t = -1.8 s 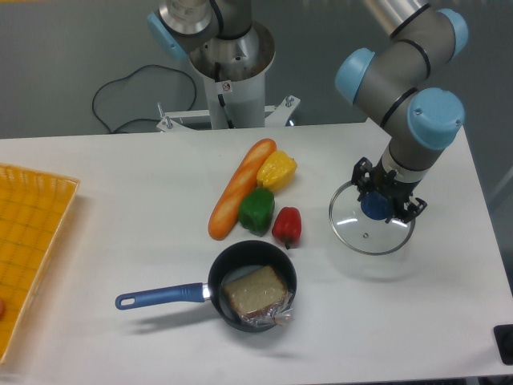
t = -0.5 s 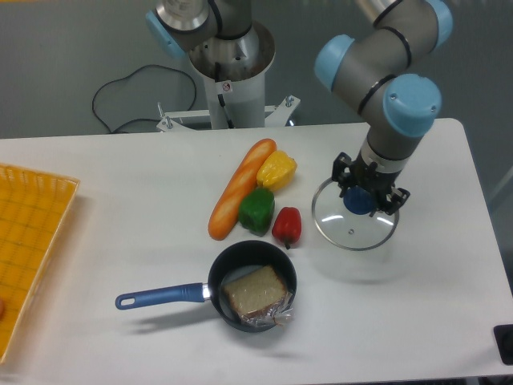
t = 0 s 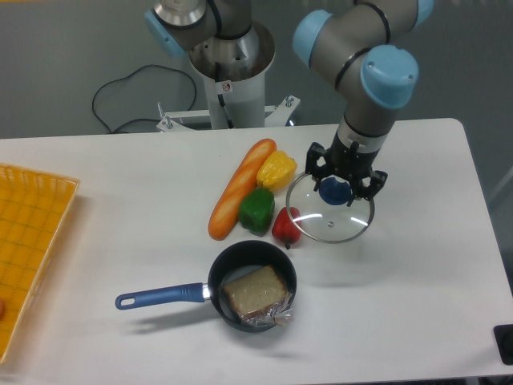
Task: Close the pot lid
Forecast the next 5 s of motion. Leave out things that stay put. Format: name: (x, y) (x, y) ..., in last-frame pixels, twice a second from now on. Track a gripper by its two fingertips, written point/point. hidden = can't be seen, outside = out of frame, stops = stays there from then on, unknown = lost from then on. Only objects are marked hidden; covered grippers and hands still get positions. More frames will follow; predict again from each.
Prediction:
glass pot lid with blue knob: (330, 207) (307, 212) (285, 226) (272, 242) (263, 255) (261, 267) (259, 277) (257, 283) (256, 287) (255, 291) (258, 293)
gripper: (342, 198)/(327, 192) (318, 203)/(302, 198) (294, 215)/(277, 212) (278, 232)/(262, 230) (273, 242)/(257, 240) (271, 253)/(255, 252) (269, 264)/(253, 263) (266, 270)/(250, 268) (263, 275)/(247, 274) (263, 278)/(248, 276) (266, 282)/(251, 280)

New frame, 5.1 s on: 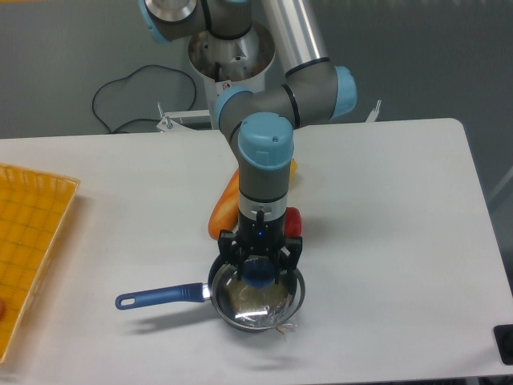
gripper: (266, 281)/(251, 279) (267, 279)/(253, 277) (266, 278)/(251, 276) (265, 277)/(250, 275) (266, 276)/(248, 274) (268, 276)/(246, 273) (268, 275)/(245, 272) (273, 274)/(240, 270) (278, 273)/(235, 267) (288, 266)/(241, 262) (318, 250)/(269, 248)

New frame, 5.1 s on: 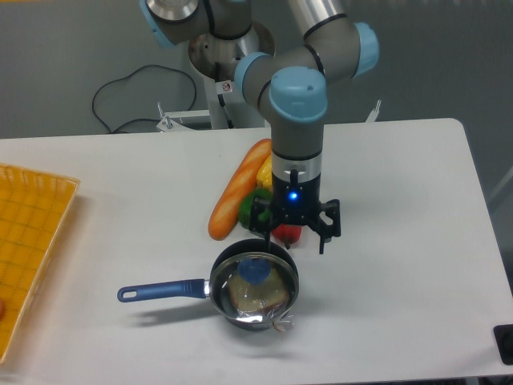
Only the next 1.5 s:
gripper: (320, 250)/(271, 247) (352, 237)/(302, 231) (381, 223)/(335, 208) (385, 211)/(345, 188)

